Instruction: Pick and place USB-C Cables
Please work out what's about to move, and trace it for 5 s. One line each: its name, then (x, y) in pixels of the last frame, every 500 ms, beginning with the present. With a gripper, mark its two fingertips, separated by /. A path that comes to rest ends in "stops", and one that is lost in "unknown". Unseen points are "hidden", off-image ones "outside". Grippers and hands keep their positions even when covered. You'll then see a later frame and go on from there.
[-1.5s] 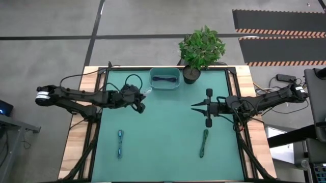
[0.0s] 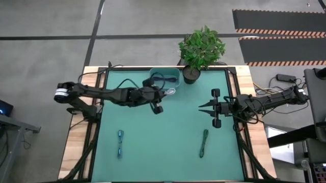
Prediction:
white coiled cable: (165, 94) (164, 87) (163, 81) stops
robot's left gripper: (166, 92)/(166, 93) (164, 85)/(164, 86) (163, 79)/(163, 80) stops

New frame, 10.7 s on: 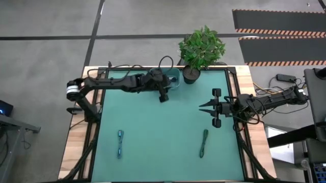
blue coiled cable: (120, 144) (120, 144) (120, 144) (120, 144) (120, 144) (120, 144) (120, 144) (120, 143) (127, 135) (144, 124) (152, 114)
robot's left gripper: (171, 82)/(172, 86) (163, 109)/(164, 112) (142, 129)/(144, 132) (123, 141)/(126, 143) (119, 141)/(125, 144) (119, 141)/(126, 144) (121, 141)/(125, 143) (124, 140)/(125, 141) (132, 134)/(132, 134) (145, 124)/(145, 125) (152, 116)/(152, 116)
robot's right gripper: (199, 109)/(199, 107) (199, 108)/(199, 105) (199, 107)/(199, 105) (199, 107)/(200, 105) (200, 108)/(200, 106) (200, 108)/(200, 106) (200, 108)/(200, 106) (200, 108)/(200, 106) (199, 108)/(199, 106) (193, 108)/(193, 106) (180, 110)/(180, 108)

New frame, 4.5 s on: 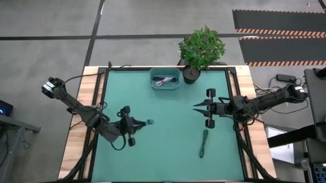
blue coiled cable: (144, 124) (152, 114) (156, 108) (157, 107) (156, 107) (154, 106) (152, 85) (161, 77) (164, 78) stops
robot's left gripper: (145, 124)/(145, 125) (152, 116)/(152, 116) (156, 106)/(156, 106) (156, 105)/(156, 106) (155, 105)/(156, 106) (149, 101)/(150, 108) (138, 98)/(139, 105) (134, 95)/(135, 102) stops
robot's right gripper: (193, 108)/(193, 106) (180, 110)/(180, 108) (165, 106)/(166, 100) (155, 110)/(155, 102) (154, 107)/(154, 106) (151, 106)/(151, 104) (150, 85)/(150, 84) (149, 74)/(149, 73) (156, 73)/(156, 73) (157, 76)/(157, 73) (156, 77)/(157, 73)

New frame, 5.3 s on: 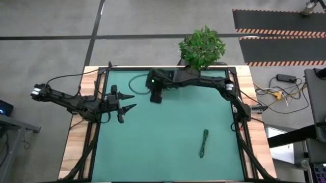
robot's right gripper: (151, 89)/(152, 85) (154, 114)/(155, 110) (161, 127)/(164, 123) (168, 133)/(171, 130) (177, 136)/(181, 133) (189, 138)/(194, 135) (196, 138)/(201, 136) (202, 141)/(207, 140) stops

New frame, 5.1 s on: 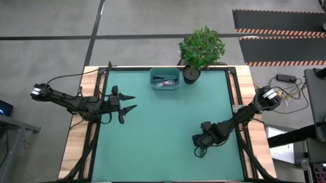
green coiled cable: (204, 143) (204, 144) (204, 144) (204, 144) (202, 144) (199, 143) (190, 142) (182, 140) (176, 137) (170, 132) (163, 118)
robot's right gripper: (201, 142)/(206, 141) (202, 142)/(205, 141) (202, 142)/(204, 141) (203, 142)/(204, 141) (200, 141)/(201, 141) (198, 141)/(199, 141) (187, 142)/(187, 141) (180, 139)/(180, 139) (173, 137)/(173, 136) (168, 132)/(168, 131) (161, 118)/(161, 117)

